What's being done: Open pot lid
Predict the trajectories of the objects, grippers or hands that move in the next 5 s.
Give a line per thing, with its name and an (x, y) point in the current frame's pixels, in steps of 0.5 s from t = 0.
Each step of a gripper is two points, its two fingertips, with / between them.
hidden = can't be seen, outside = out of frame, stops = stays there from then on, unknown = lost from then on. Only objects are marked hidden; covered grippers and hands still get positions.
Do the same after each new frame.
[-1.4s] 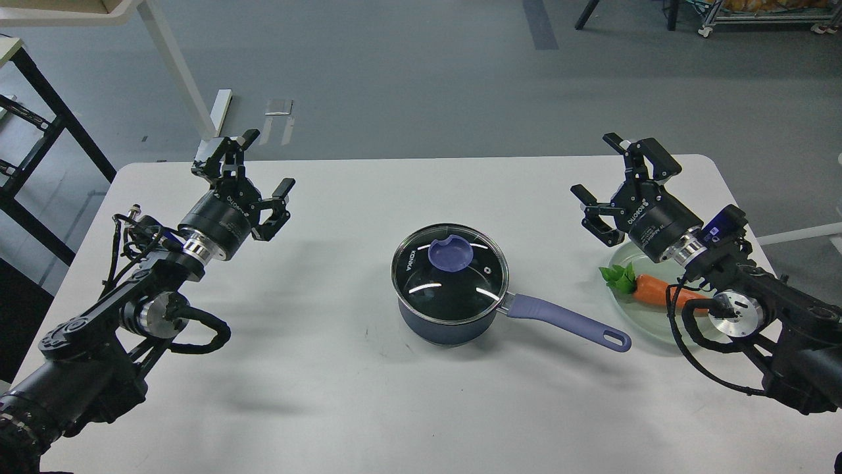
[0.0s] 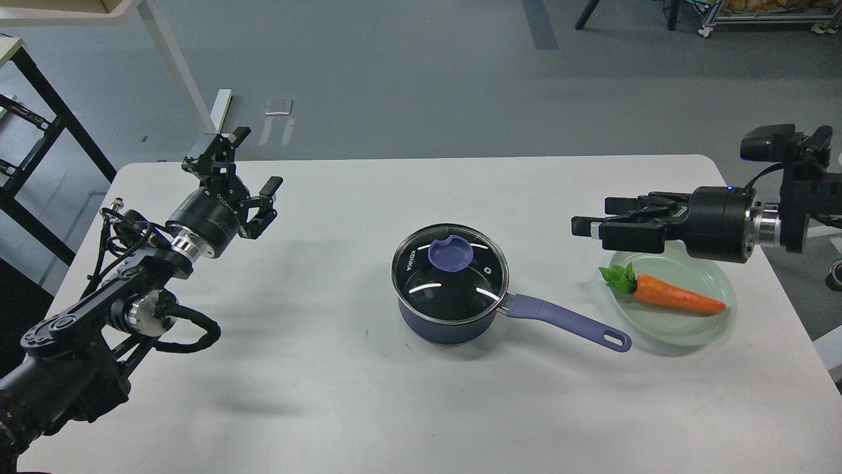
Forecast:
glass lid with blue knob: (450, 273) (450, 273) (450, 273) (450, 272) (450, 272) (450, 271) (450, 271) (450, 271) (450, 271) (452, 271) (386, 278)
robot's left gripper: (242, 130)/(273, 175) (246, 130)/(278, 175) (248, 129)/(280, 175) (249, 127)/(281, 173) (256, 127)/(286, 174) (425, 196)/(395, 183) (476, 271)/(454, 218) (473, 269)/(450, 220) (469, 277)/(447, 231) (469, 265)/(459, 245) (462, 231)/(453, 211)
robot's right gripper: (573, 230)/(604, 211) (567, 322)/(593, 284) (552, 348)/(573, 307) (553, 341)/(563, 320) stops

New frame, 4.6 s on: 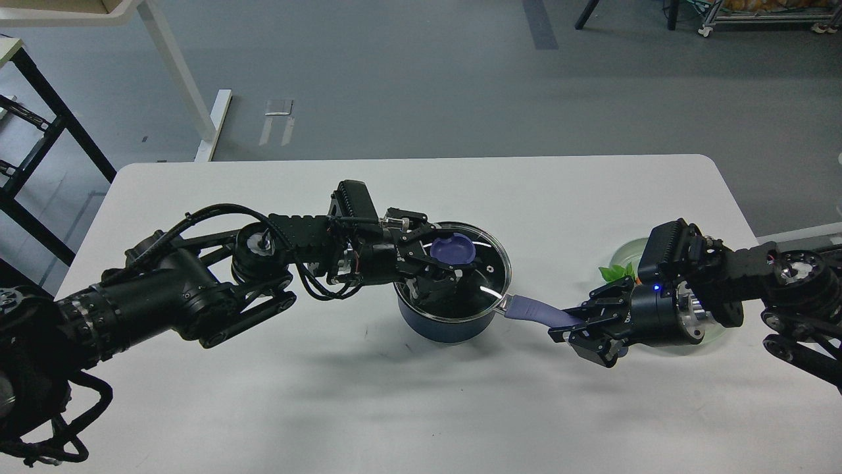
glass lid with blue knob: (453, 271) (358, 280) (264, 289) (209, 314) (194, 333) stops
robot's left gripper: (470, 263)/(461, 245) (427, 213)/(417, 194) (256, 254)/(244, 236) (210, 297)/(194, 282) (203, 326)/(179, 305) (205, 329)/(169, 297) (200, 181)/(172, 198) (151, 121)/(176, 171) (168, 135)/(199, 183) stops
robot's right gripper: (554, 337)/(561, 321) (555, 337)/(563, 321) (555, 336)/(563, 320) (555, 336)/(563, 320) (554, 337)/(562, 321) (555, 338)/(563, 322) (556, 338)/(565, 321) (556, 339)/(565, 322) (556, 350)/(573, 314) (561, 346)/(583, 303) (564, 241)/(592, 214)

